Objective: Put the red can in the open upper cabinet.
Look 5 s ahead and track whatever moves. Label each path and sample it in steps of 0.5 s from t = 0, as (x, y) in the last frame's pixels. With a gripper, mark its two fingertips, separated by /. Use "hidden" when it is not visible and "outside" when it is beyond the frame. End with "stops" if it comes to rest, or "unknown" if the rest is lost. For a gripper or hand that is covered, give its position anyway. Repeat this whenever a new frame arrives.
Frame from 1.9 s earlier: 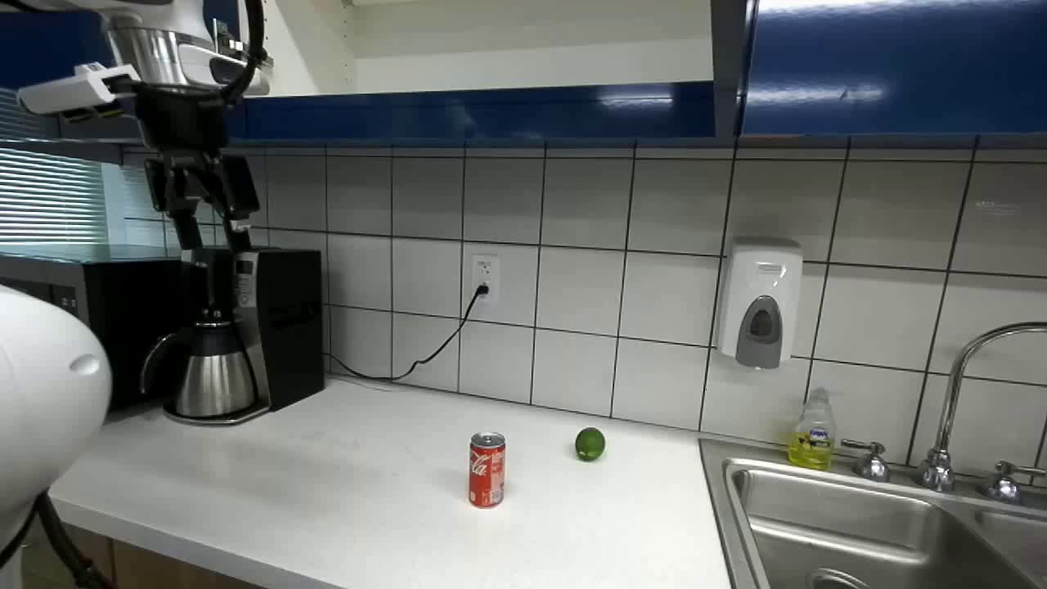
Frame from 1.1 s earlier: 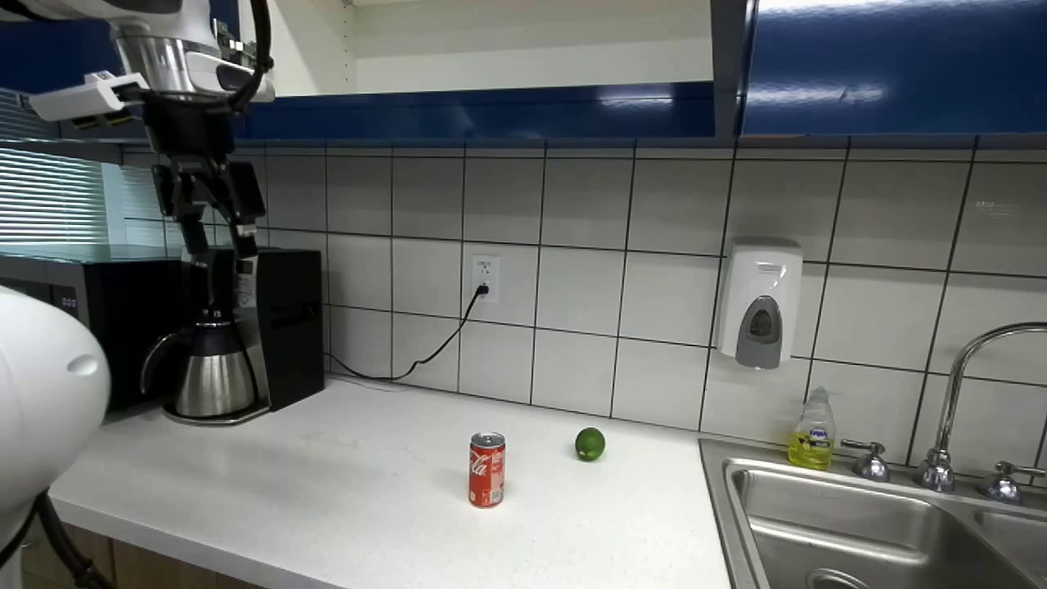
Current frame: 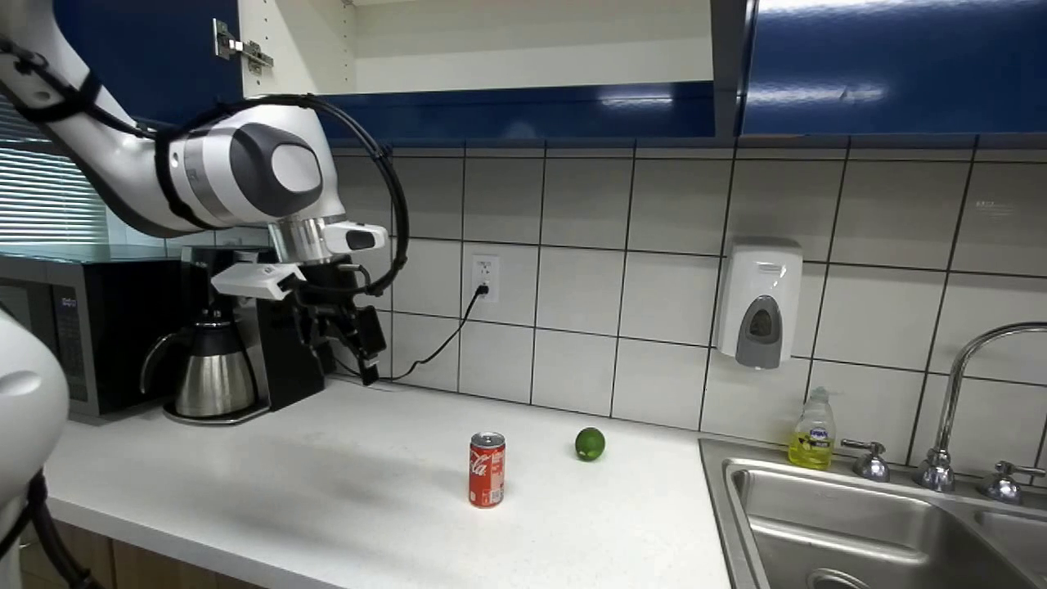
gripper: (372, 380)/(330, 373) (413, 423)/(373, 411) (440, 464)/(401, 449) (467, 488)/(428, 470) (480, 490)/(440, 473) (486, 478)/(447, 463) (487, 482)/(451, 467) (492, 481)/(457, 465) (500, 480)/(465, 465) (505, 479)/(471, 464) (502, 477)/(480, 467)

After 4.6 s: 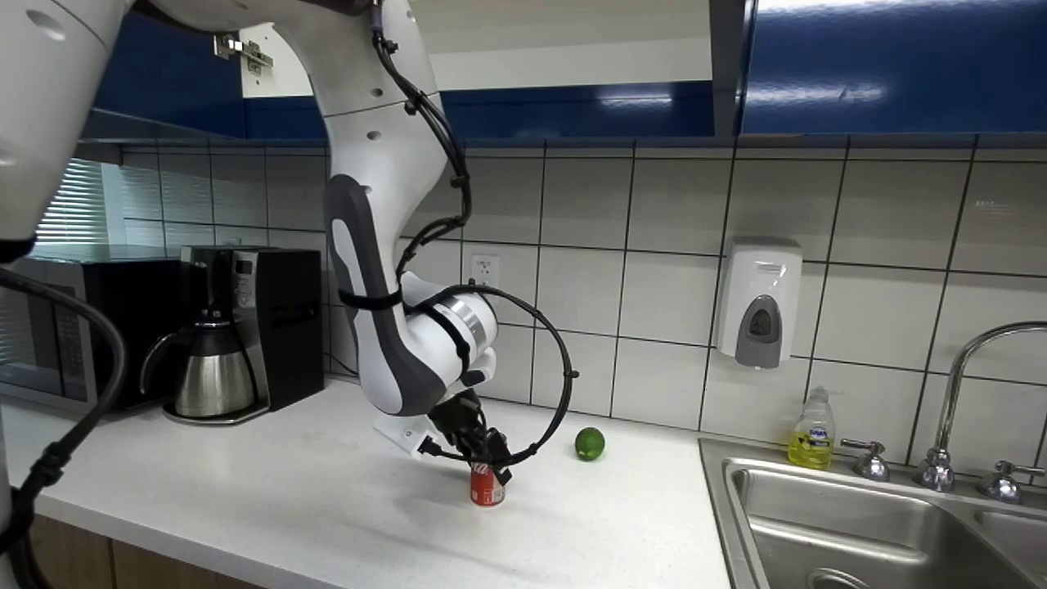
red soda can: (487, 468) (473, 452) (459, 436) (438, 413) (386, 358) (352, 268) (324, 169) (315, 92) (322, 29) (360, 11) (391, 11)
gripper: (505, 479)/(473, 465) (502, 476)/(480, 466) (492, 467)/(470, 458) (446, 424)/(424, 416) (398, 368)/(375, 364) (363, 273)/(340, 275) (338, 169)/(314, 177) (328, 92)/(305, 102) (337, 23)/(314, 37) (375, 3)/(352, 18) (404, 3)/(382, 18)

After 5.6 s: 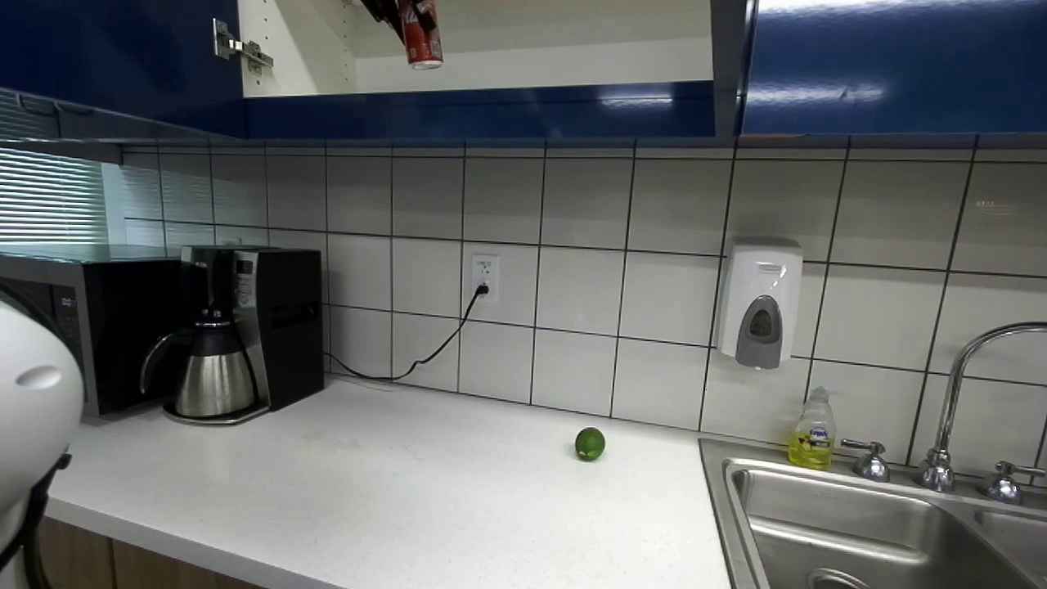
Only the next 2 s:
red soda can: (420, 33) (433, 59) stops
gripper: (433, 29)/(412, 41) (445, 62)/(424, 72) (450, 65)/(427, 76) (446, 55)/(415, 70) (403, 38)/(370, 54)

